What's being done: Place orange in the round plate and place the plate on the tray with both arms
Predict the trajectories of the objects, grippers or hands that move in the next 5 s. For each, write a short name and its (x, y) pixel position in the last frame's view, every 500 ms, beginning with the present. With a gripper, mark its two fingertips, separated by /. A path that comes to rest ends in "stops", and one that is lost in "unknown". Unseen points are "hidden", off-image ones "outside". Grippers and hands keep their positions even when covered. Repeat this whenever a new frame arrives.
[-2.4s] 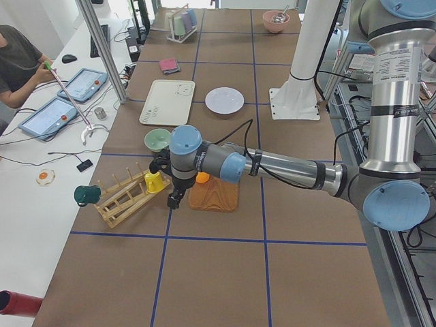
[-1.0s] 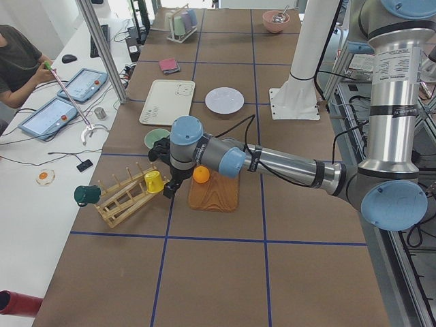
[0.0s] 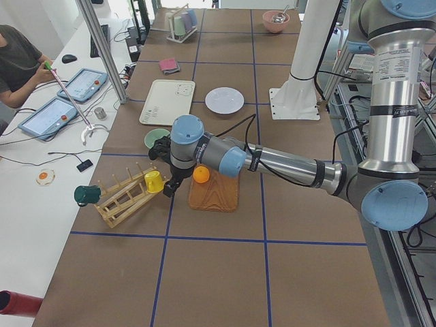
orange: (201, 174) (201, 174) (201, 174) (201, 174) (201, 174) (201, 174) (201, 174) (202, 167) (205, 134) (217, 110) (232, 95)
robot's left gripper: (172, 195)/(187, 177) (172, 195)/(187, 177) (172, 194)/(186, 177) (178, 176)/(190, 160) (192, 172)/(204, 159) (196, 178)/(207, 165) (197, 181)/(208, 168) (197, 181)/(207, 169) (198, 147)/(204, 135) (217, 107)/(220, 96) (230, 101)/(233, 92)
robot's right gripper: (212, 9)/(203, 4) (212, 10)/(203, 4) (212, 10)/(204, 5) (212, 15)/(203, 10) (211, 18)/(203, 13) (213, 22)/(204, 18) stops

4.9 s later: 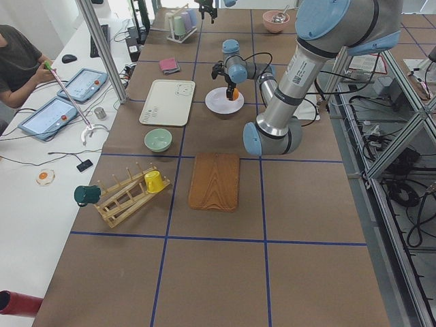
robot's left gripper: (230, 100)/(233, 91) (228, 105)/(232, 96) (226, 105)/(229, 96) (214, 101)/(220, 90) (200, 123)/(211, 110) (176, 152)/(190, 139) (163, 164)/(178, 150) stops
robot's right gripper: (212, 25)/(203, 21) (212, 26)/(203, 22) (212, 26)/(203, 22) (211, 25)/(202, 21) (210, 29)/(205, 25) (208, 47)/(206, 43) (213, 69)/(215, 68) (221, 77)/(224, 81) (224, 79)/(226, 84) (223, 82)/(227, 87) (222, 87)/(226, 92)

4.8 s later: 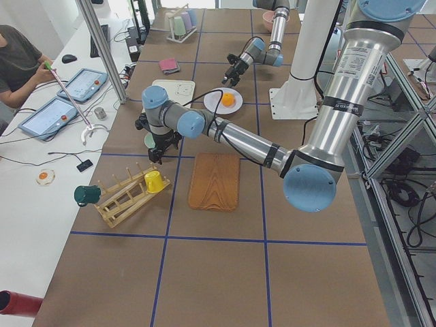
orange: (228, 99) (228, 99) (217, 98) (204, 97) hidden hidden hidden hidden hidden hidden hidden
white round plate: (223, 101) (222, 101) (216, 97) (209, 93) (195, 93) (176, 96) (169, 97) stops
robot's right gripper: (222, 85)/(226, 91) (221, 88)/(225, 92) (222, 90)/(222, 91) (216, 85)/(216, 85) (193, 77)/(193, 78) (175, 83)/(176, 84) (175, 86)/(176, 87) (182, 72)/(189, 80) (191, 65)/(196, 70) (189, 49)/(189, 47) (196, 34)/(191, 28)

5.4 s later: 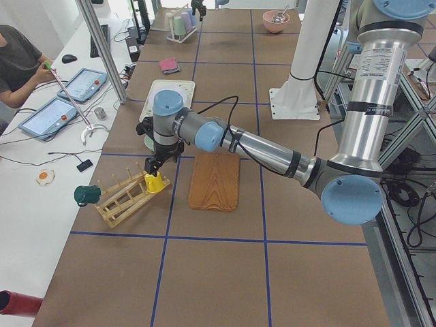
robot's left gripper: (155, 175)/(174, 162) (162, 181)/(179, 165) (166, 197)/(182, 179) (165, 200)/(181, 182) (164, 200)/(180, 182) (165, 202)/(181, 184) (163, 201)/(180, 184) (162, 198)/(178, 181) stops
robot's right gripper: (200, 23)/(193, 17) (201, 11)/(194, 6) (203, 8)/(197, 3) (206, 9)/(200, 4) (207, 8)/(201, 3) stops

